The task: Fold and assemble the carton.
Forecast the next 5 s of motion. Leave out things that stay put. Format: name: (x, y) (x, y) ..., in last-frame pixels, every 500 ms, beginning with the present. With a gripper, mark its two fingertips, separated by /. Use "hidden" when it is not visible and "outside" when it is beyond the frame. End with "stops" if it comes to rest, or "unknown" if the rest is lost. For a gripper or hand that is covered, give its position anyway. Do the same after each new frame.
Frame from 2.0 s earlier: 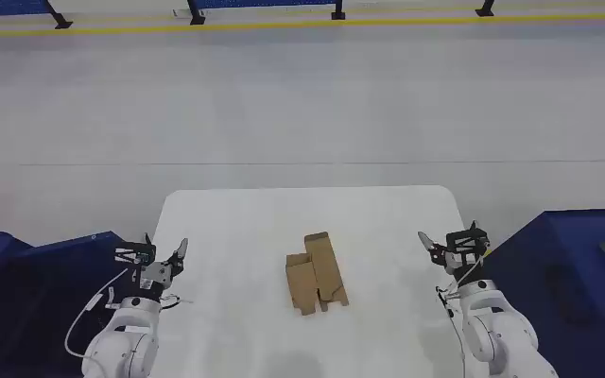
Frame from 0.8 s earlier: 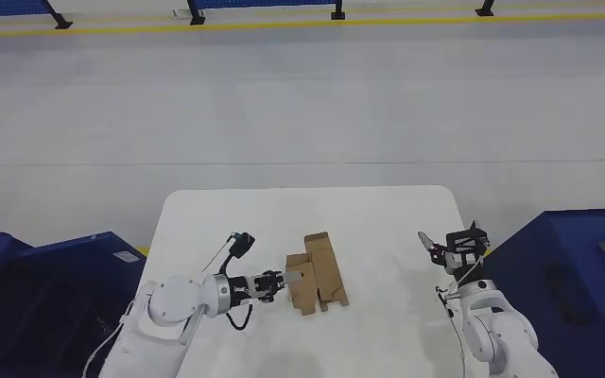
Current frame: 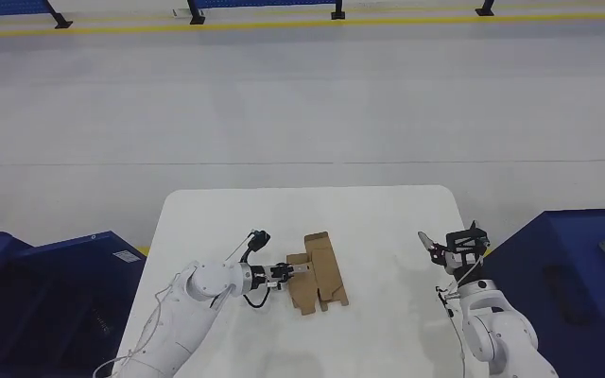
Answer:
brown cardboard carton: (317, 275) (319, 274) (322, 274) (324, 287) (336, 284) (355, 281) (359, 279) (368, 271) (375, 264) (371, 265) (357, 260)
robot's left gripper: (283, 279)/(310, 267) (294, 280)/(311, 271) (308, 275)/(308, 275) (305, 291)/(306, 291) (308, 291)/(309, 291) (335, 283)/(335, 283) (335, 282)/(336, 282) (283, 271)/(281, 248) stops
robot's right gripper: (415, 235)/(472, 224) (415, 235)/(472, 224) (417, 234)/(475, 222) (396, 270)/(401, 262) (397, 270)/(387, 280) (395, 263)/(372, 280) (368, 278)/(366, 280) (381, 270)/(381, 270) (389, 257)/(388, 257) (388, 274)/(388, 273) (375, 269)/(375, 268)

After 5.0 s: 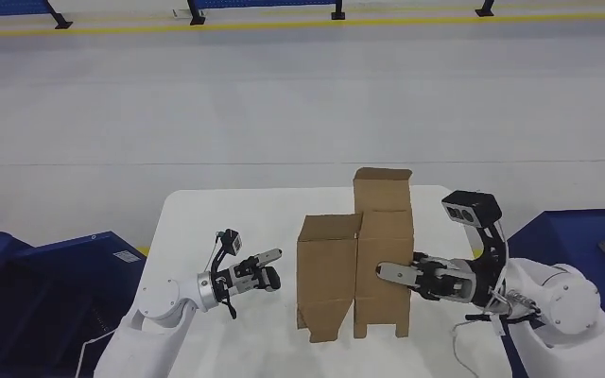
brown cardboard carton: (357, 260) (412, 238) (401, 191) (425, 159) (341, 241) (314, 249) (327, 231) (341, 216) (364, 202) (407, 153) (324, 235)
robot's right gripper: (375, 269)/(375, 268) (403, 248)/(402, 249) (385, 218)/(386, 219) (450, 165)/(448, 166) (345, 259)/(344, 258) (335, 264)/(334, 264) (479, 191)/(479, 189) (374, 200)/(374, 199) (374, 206)/(374, 204) (466, 90)/(468, 88) (334, 239)/(333, 239)

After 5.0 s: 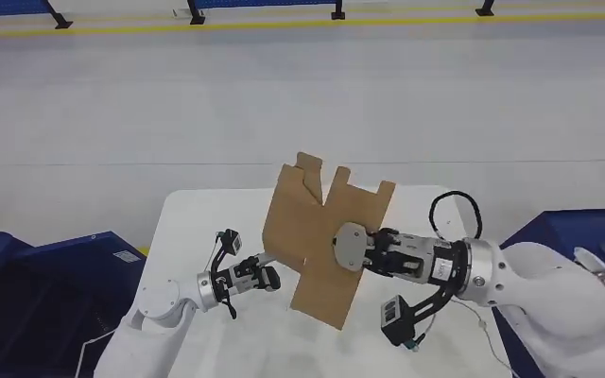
brown cardboard carton: (324, 235) (387, 211) (373, 221) (338, 241) (366, 212) (356, 221) (341, 235) (339, 233) (334, 235) (323, 242) (312, 249)
robot's left gripper: (282, 275)/(279, 250) (282, 275)/(279, 250) (282, 275)/(279, 250) (282, 275)/(279, 250) (282, 275)/(279, 250) (282, 275)/(279, 250) (282, 275)/(279, 250) (277, 260)/(270, 233) (292, 264)/(292, 240) (299, 258)/(300, 249) (293, 251)/(293, 250)
robot's right gripper: (334, 239)/(333, 239) (438, 179)/(439, 178) (362, 230)/(362, 229) (344, 248)/(344, 247) (419, 213)/(418, 211) (362, 227)/(361, 227) (357, 208)/(356, 208) (363, 213)/(363, 214) (340, 241)/(340, 241) (330, 251)/(330, 251) (345, 214)/(337, 237)

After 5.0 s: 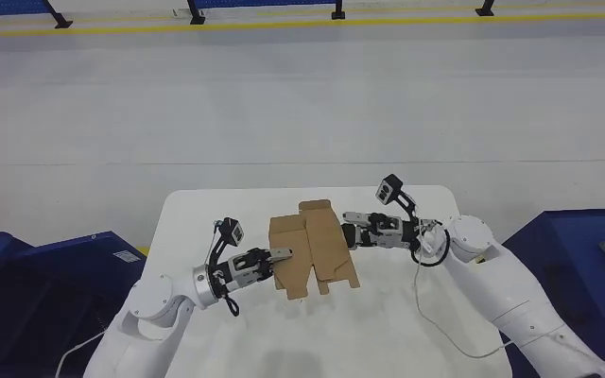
brown cardboard carton: (312, 249) (316, 264) (321, 265) (329, 250) (330, 246) (327, 243) (322, 242) (330, 236) (341, 250) (346, 248) (343, 246)
robot's left gripper: (293, 251)/(293, 250) (296, 271)/(296, 271) (301, 271)/(301, 271) (294, 275)/(289, 262) (269, 260)/(278, 256) (247, 238)/(291, 271) (274, 235)/(317, 277) (303, 256)/(342, 312) (331, 267)/(365, 331) (338, 268)/(372, 332) (338, 266)/(372, 327)
robot's right gripper: (345, 214)/(337, 237) (354, 197)/(338, 234) (334, 222)/(333, 224) (345, 209)/(345, 209) (343, 210)/(343, 210) (347, 209)/(347, 209) (336, 213)/(336, 213) (341, 201)/(341, 201) (332, 219)/(332, 219) (336, 218)/(336, 218) (337, 220)/(337, 220)

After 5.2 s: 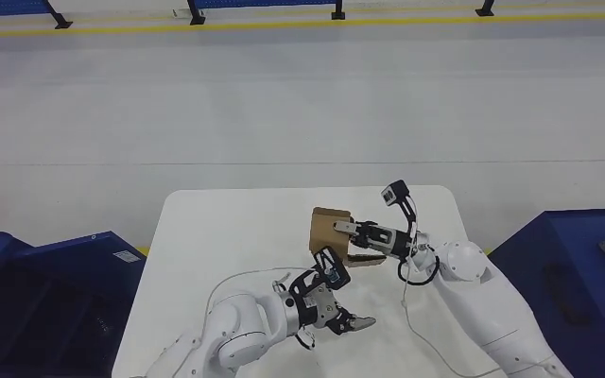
brown cardboard carton: (341, 245) (341, 246) (345, 242) (357, 232) (358, 228) (359, 224) (359, 226) (358, 228) (350, 223) (350, 228) (352, 236)
robot's left gripper: (343, 266)/(377, 329) (341, 269)/(376, 331) (336, 269)/(370, 329) (294, 243)/(337, 298) (281, 229)/(329, 283) (285, 229)/(343, 277) (301, 222)/(358, 264) (319, 220)/(354, 245) (337, 230)/(338, 231) (331, 227)/(331, 227) (331, 229)/(332, 229)
robot's right gripper: (333, 224)/(333, 224) (333, 226)/(333, 226) (331, 228)/(331, 228) (362, 193)/(362, 193) (360, 193)/(360, 193) (353, 193)/(353, 194) (348, 197)/(348, 197) (347, 199)/(346, 200) (355, 190)/(344, 208) (434, 167)/(390, 212) (436, 170)/(389, 216)

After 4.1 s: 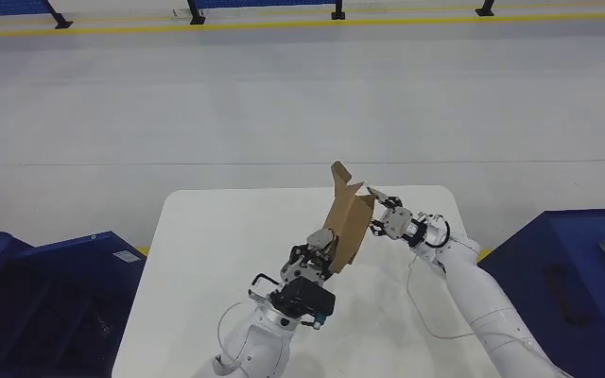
brown cardboard carton: (348, 222) (350, 230) (352, 238) (351, 235) (361, 242) (369, 250) (378, 258) (382, 260) (381, 261) (379, 253) (376, 261)
robot's left gripper: (335, 229)/(335, 230) (331, 227)/(331, 227) (331, 228)/(331, 228) (323, 222)/(324, 222) (332, 236)/(332, 235) (337, 241)/(337, 241) (346, 254)/(346, 254) (350, 264)/(351, 263) (352, 268)/(352, 268) (344, 269)/(346, 256) (268, 237)/(260, 199)
robot's right gripper: (369, 185)/(351, 214) (439, 165)/(393, 210) (439, 173)/(391, 220) (445, 170)/(393, 216) (438, 184)/(392, 232) (405, 214)/(383, 246) (398, 225)/(383, 248) (390, 233)/(382, 247) (379, 238)/(378, 240) (377, 234)/(377, 235) (377, 232)/(377, 233)

